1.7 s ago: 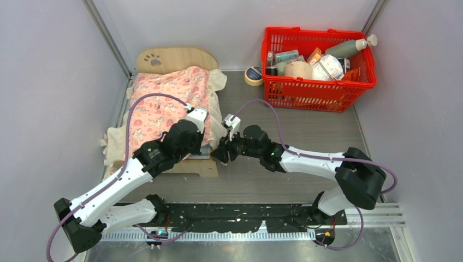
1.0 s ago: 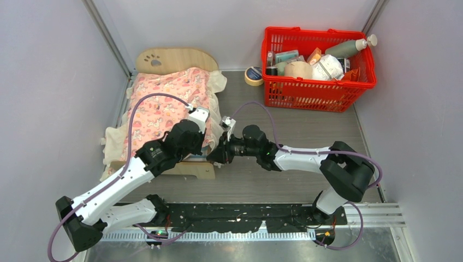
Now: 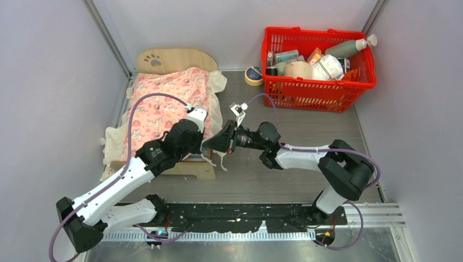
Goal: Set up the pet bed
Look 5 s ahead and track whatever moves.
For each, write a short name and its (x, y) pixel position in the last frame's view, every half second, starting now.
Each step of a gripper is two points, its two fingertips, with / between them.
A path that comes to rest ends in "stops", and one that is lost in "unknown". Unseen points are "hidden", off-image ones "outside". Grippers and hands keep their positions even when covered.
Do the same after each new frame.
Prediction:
robot's left gripper: (200, 139)/(200, 139) (196, 135)/(196, 135) (194, 136)/(194, 137) (193, 138)/(194, 138) (194, 139)/(194, 139) (195, 145)/(196, 145) (189, 151)/(195, 155) (150, 142)/(170, 140) (135, 180)/(149, 164) (151, 174)/(160, 157) (166, 164)/(168, 161)
robot's right gripper: (203, 144)/(203, 144) (196, 133)/(196, 133) (194, 147)/(194, 147) (199, 156)/(199, 156) (201, 157)/(201, 157) (208, 159)/(210, 158) (220, 162)/(225, 158) (223, 151)/(234, 145) (220, 107)/(231, 100) (222, 122)/(233, 116) (225, 124)/(236, 117)

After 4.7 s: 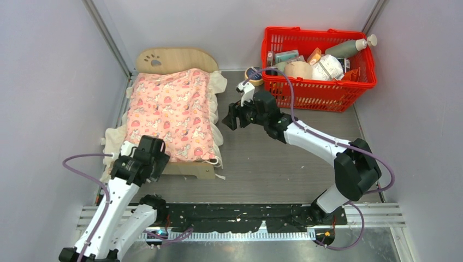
wooden pet bed frame: (170, 114) (182, 116) (193, 119) (198, 119) stops
pink ruffled mattress: (172, 117) (183, 120) (194, 122) (198, 124) (198, 124) (198, 123) (198, 122) (198, 119) stops
small pink ruffled pillow: (119, 150) (122, 139) (125, 128) (127, 124) stops
robot's left gripper: (160, 171)/(167, 160) (168, 165)/(170, 162) (157, 161)/(161, 158) (146, 145)/(158, 138) (158, 150)/(170, 151) (159, 151)/(172, 153) (174, 144)/(184, 151) (189, 154)/(197, 165) (186, 157)/(195, 167) (195, 164)/(202, 173) (195, 160)/(203, 166)
robot's right gripper: (223, 122)/(234, 115) (227, 124)/(238, 117) (237, 134)/(248, 126) (232, 169)/(240, 161) (214, 192)/(220, 183) (198, 189)/(200, 187) (205, 170)/(206, 169) (203, 159)/(203, 159) (197, 157)/(197, 157) stops

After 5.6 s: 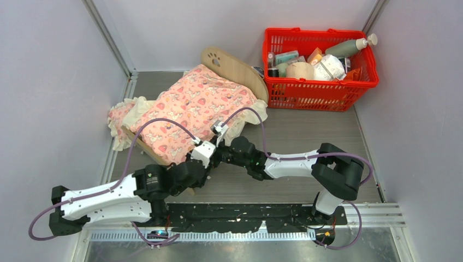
wooden pet bed frame: (198, 119) (198, 119) (195, 120) (190, 120) stops
pink ruffled mattress: (198, 118) (198, 118) (195, 118) (190, 118) stops
robot's left gripper: (202, 166)/(209, 171) (193, 166)/(201, 169) (196, 170)/(197, 170) (176, 168)/(176, 168) (165, 164)/(165, 164) (158, 150)/(158, 151) (152, 151)/(152, 151) (162, 153)/(162, 153) (174, 155)/(175, 156) (168, 155)/(169, 155) (173, 164)/(174, 164)
robot's right gripper: (196, 155)/(196, 155) (196, 155)/(196, 155) (196, 156)/(197, 155) (196, 157)/(196, 157) (195, 157)/(195, 157) (192, 155)/(192, 155) (187, 156)/(187, 156) (187, 159)/(187, 159) (188, 160)/(188, 160) (189, 161)/(190, 161) (192, 162)/(192, 161)

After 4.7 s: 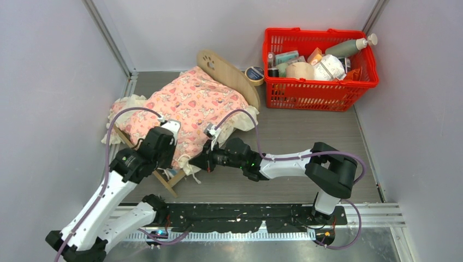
wooden pet bed frame: (188, 122) (188, 122) (188, 122) (189, 122) (191, 122) (192, 123) (193, 123) (193, 123) (193, 121) (202, 122) (207, 122)
pink ruffled mattress: (188, 119) (188, 120) (188, 121) (188, 121) (189, 122) (191, 123) (191, 123) (191, 123) (191, 122) (201, 124) (205, 124)
small pink ruffled pillow: (123, 119) (123, 119) (123, 119) (123, 119) (124, 117) (124, 116) (124, 115) (124, 115) (124, 114) (128, 110) (129, 109)
robot's left gripper: (169, 158)/(169, 158) (168, 167)/(175, 167) (142, 165)/(156, 159) (158, 181)/(165, 175) (155, 174)/(157, 173) (154, 171)/(156, 170) (155, 172)/(157, 170) (155, 170)/(156, 169) (153, 168)/(155, 166) (161, 173)/(163, 172) (160, 166)/(162, 165)
robot's right gripper: (190, 161)/(190, 161) (193, 161)/(193, 160) (194, 159)/(195, 158) (197, 159)/(199, 157) (212, 162)/(218, 153) (194, 206)/(195, 193) (171, 196)/(174, 183) (166, 191)/(168, 178) (175, 190)/(175, 190) (188, 203)/(188, 202) (187, 201)/(188, 201)

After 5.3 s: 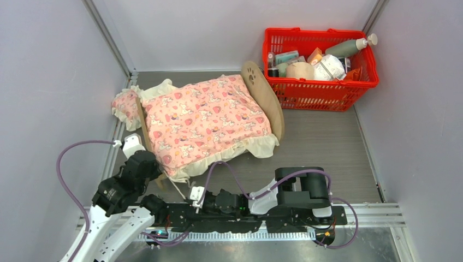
robot's left gripper: (155, 164)/(157, 163) (156, 160)/(162, 158) (151, 140)/(166, 136) (160, 158)/(170, 155) (165, 164)/(172, 161) (160, 166)/(169, 161) (155, 158)/(155, 158) (155, 143)/(156, 143) (139, 138)/(153, 132) (153, 147)/(155, 146) (149, 138)/(156, 135)
robot's right gripper: (184, 199)/(185, 199) (182, 193)/(182, 192) (181, 189)/(181, 189) (184, 195)/(184, 195) (186, 202)/(186, 201) (184, 202)/(184, 201) (180, 197)/(180, 197) (178, 178)/(178, 178) stops

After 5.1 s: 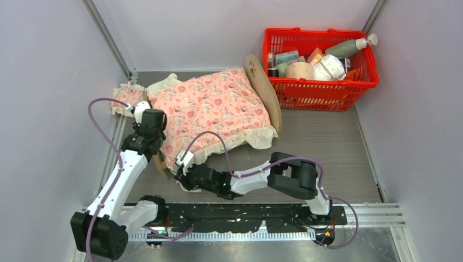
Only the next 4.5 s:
wooden pet bed frame: (211, 115) (211, 115) (211, 115) (211, 114) (209, 109) stops
pink ruffled mattress: (209, 117) (209, 116) (209, 116) (209, 114) (207, 109) stops
robot's left gripper: (148, 138)/(156, 134) (158, 151)/(164, 147) (166, 169)/(172, 165) (175, 167)/(177, 165) (170, 152)/(171, 151) (164, 141)/(165, 141) (162, 143)/(163, 143) (157, 150)/(169, 147) (162, 161)/(171, 156) (170, 173)/(176, 169)
robot's right gripper: (176, 176)/(176, 176) (175, 179)/(175, 179) (176, 181)/(176, 181) (178, 181)/(178, 181) (178, 161)/(178, 161) (175, 163)/(176, 163) (175, 165)/(175, 165) (175, 169)/(175, 169) (178, 175)/(178, 174) (176, 174)/(177, 174)

